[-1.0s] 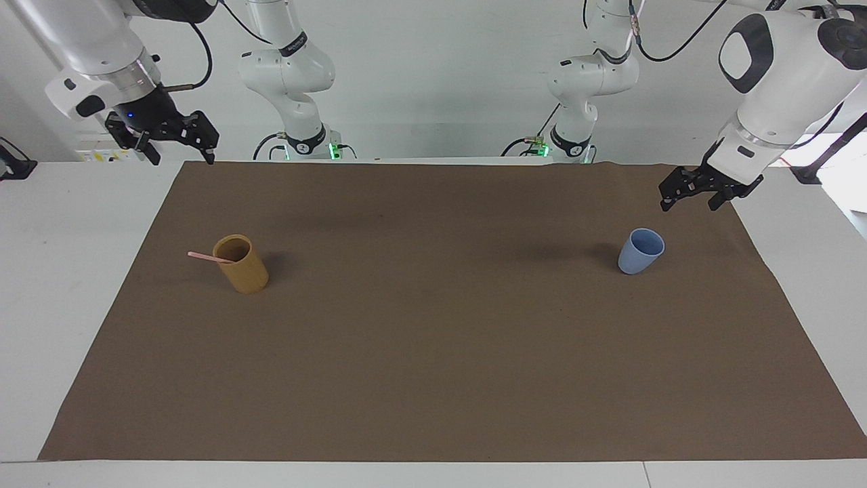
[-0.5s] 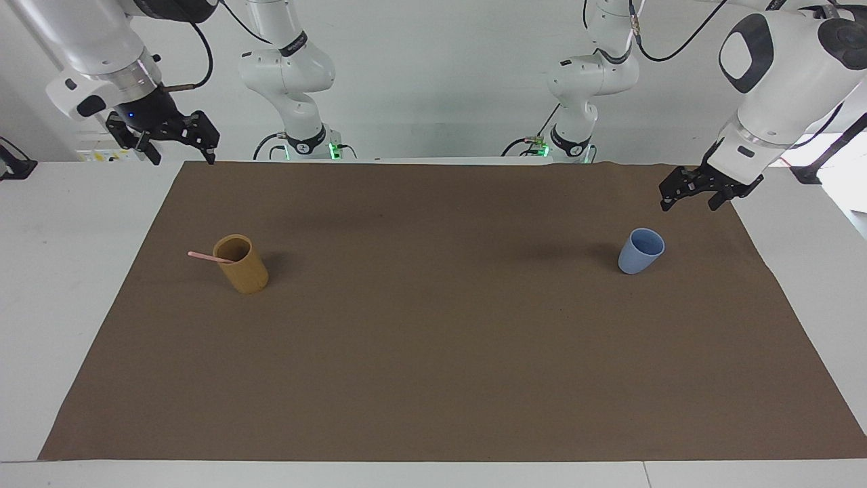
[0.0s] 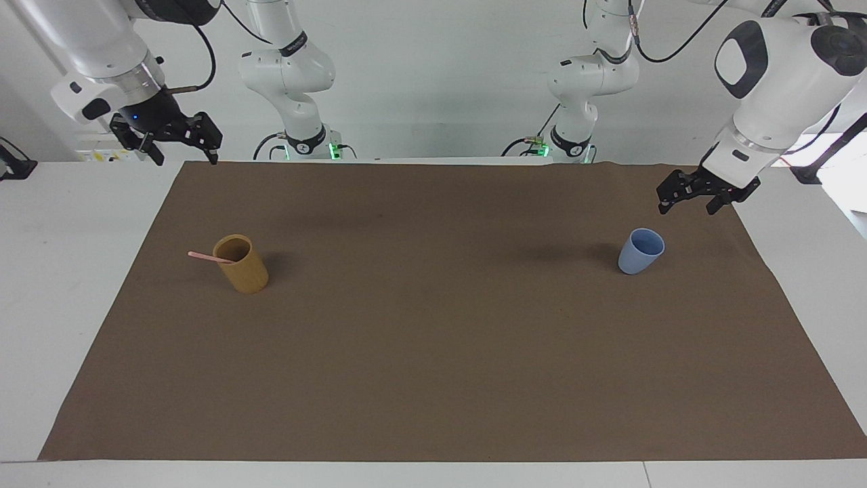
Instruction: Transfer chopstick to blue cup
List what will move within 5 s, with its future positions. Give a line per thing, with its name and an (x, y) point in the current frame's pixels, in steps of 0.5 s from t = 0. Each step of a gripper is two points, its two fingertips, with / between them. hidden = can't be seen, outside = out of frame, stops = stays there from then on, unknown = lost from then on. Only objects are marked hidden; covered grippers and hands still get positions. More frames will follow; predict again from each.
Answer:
blue cup: (641, 251) (641, 251) (641, 251) (641, 251) (640, 250) (619, 240) (521, 221) (452, 230) (435, 239) stops
robot's left gripper: (665, 210)/(710, 210) (657, 230)/(697, 229) (644, 241)/(679, 238) (650, 242)/(675, 240) (656, 242)/(662, 241) (654, 234)/(655, 234) (527, 204)/(528, 203) (461, 221)/(463, 220) (447, 229)/(450, 228) (436, 229)/(461, 225) (469, 218)/(507, 213)
robot's right gripper: (163, 162)/(214, 161) (165, 162)/(215, 162) (166, 163)/(216, 162) (167, 162)/(217, 161) (168, 162)/(218, 161) (167, 170)/(218, 168) (180, 222)/(227, 221) (191, 238)/(230, 242) (182, 252)/(218, 257) (189, 259)/(216, 262) (195, 261)/(209, 263)

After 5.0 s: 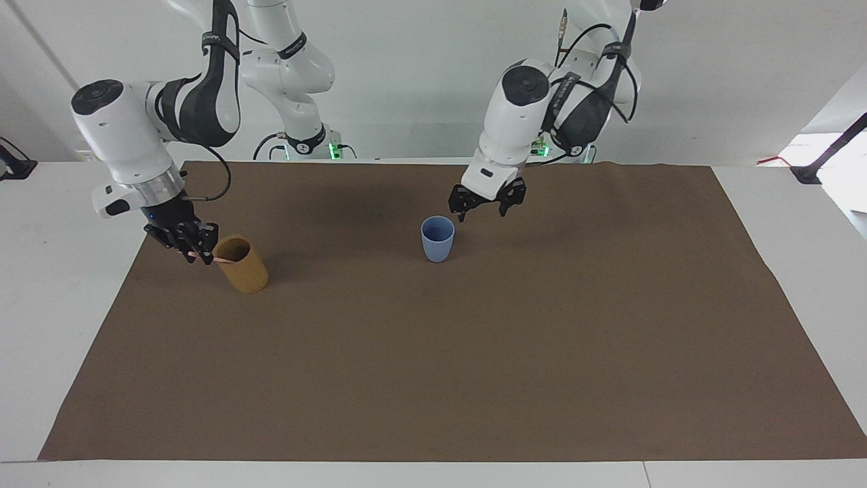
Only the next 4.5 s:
pink chopstick: (217, 259) (218, 258) (209, 228) (264, 179) (408, 202) (427, 212) (433, 235) (442, 240) stops
robot's left gripper: (463, 219)/(501, 213) (597, 217)/(635, 208) (646, 214)/(686, 207) (676, 201)/(721, 195) stops
robot's right gripper: (194, 261)/(210, 263) (198, 262)/(203, 262) (185, 226)/(190, 226) (241, 171)/(247, 171) (390, 200)/(395, 200) (415, 212)/(420, 213) (402, 217)/(414, 219) (314, 195)/(360, 204) (168, 147)/(218, 155) (154, 143)/(206, 147)

